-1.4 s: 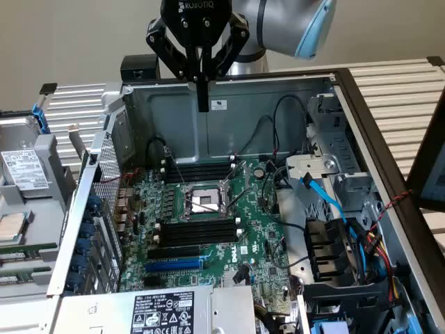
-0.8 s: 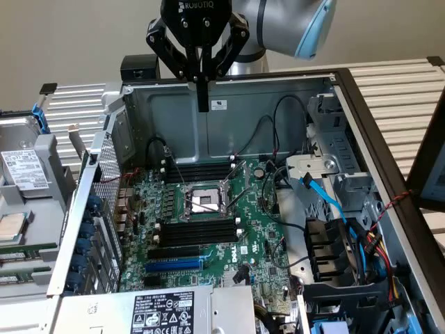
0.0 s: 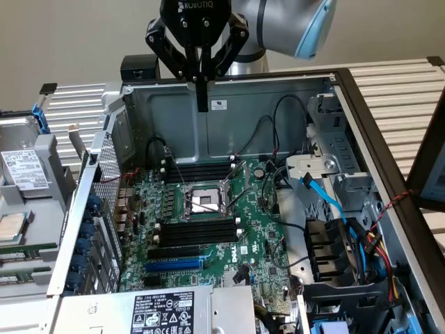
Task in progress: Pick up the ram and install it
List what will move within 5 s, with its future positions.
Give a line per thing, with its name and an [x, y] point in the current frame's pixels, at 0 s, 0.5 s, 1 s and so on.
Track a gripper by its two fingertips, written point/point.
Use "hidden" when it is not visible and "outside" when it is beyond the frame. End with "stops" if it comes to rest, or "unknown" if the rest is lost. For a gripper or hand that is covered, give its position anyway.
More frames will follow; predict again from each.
black Robotiq gripper: [200, 111]/[206, 111] [185, 112]/[190, 112] [169, 113]/[174, 113] [153, 114]/[159, 114] [137, 115]/[143, 115] [121, 117]/[127, 117] [105, 119]/[111, 118] [89, 122]/[94, 122] [73, 126]/[79, 125] [58, 129]/[63, 128] [43, 132]/[49, 131]

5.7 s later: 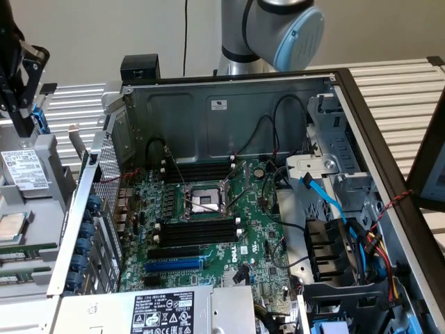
black Robotiq gripper: [22, 137]/[28, 136] [8, 141]/[13, 140] [0, 143]/[4, 143] outside outside outside outside outside outside outside outside

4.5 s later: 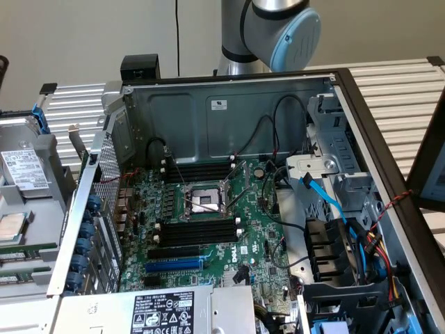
black Robotiq gripper: outside outside outside outside outside outside [0, 167]/[0, 162] [0, 170]/[2, 164] [0, 175]/[4, 166] [0, 178]/[8, 167] [0, 181]/[12, 168]

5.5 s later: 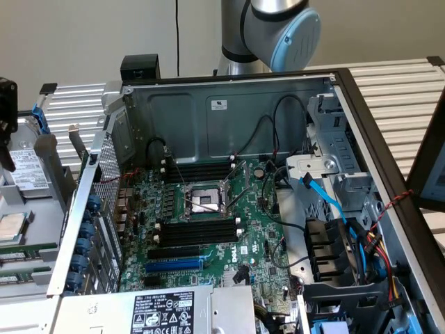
black Robotiq gripper: [0, 185]/[13, 170] [0, 191]/[13, 174] [0, 196]/[14, 177] [0, 201]/[12, 182] [0, 208]/[10, 187] [0, 218]/[7, 197] [0, 226]/[5, 205] [0, 232]/[4, 210] [0, 236]/[1, 214] [0, 240]/[1, 218] [0, 244]/[3, 223]

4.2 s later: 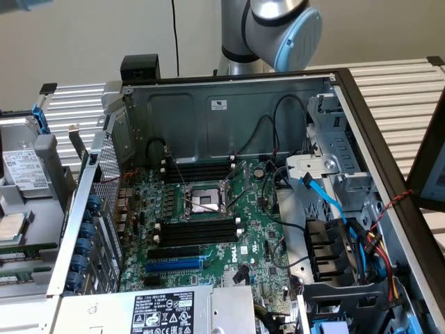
black Robotiq gripper: [0, 237]/[0, 216] [0, 242]/[2, 220] [0, 246]/[4, 225] [0, 250]/[6, 230] [0, 257]/[4, 236] [0, 263]/[3, 242] [0, 269]/[2, 248] [4, 273]/[10, 254] [9, 276]/[15, 257] [13, 278]/[19, 260] [16, 279]/[22, 261]

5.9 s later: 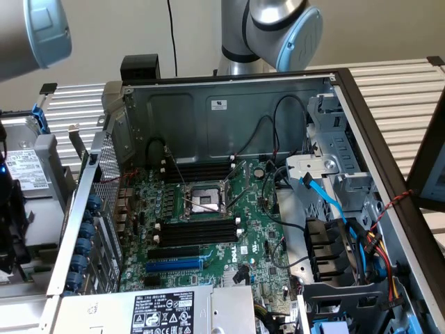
black Robotiq gripper: [23, 281]/[27, 263] [24, 282]/[28, 264] [24, 282]/[28, 264] [24, 282]/[28, 264] [24, 280]/[27, 267] [25, 279]/[27, 269] stops

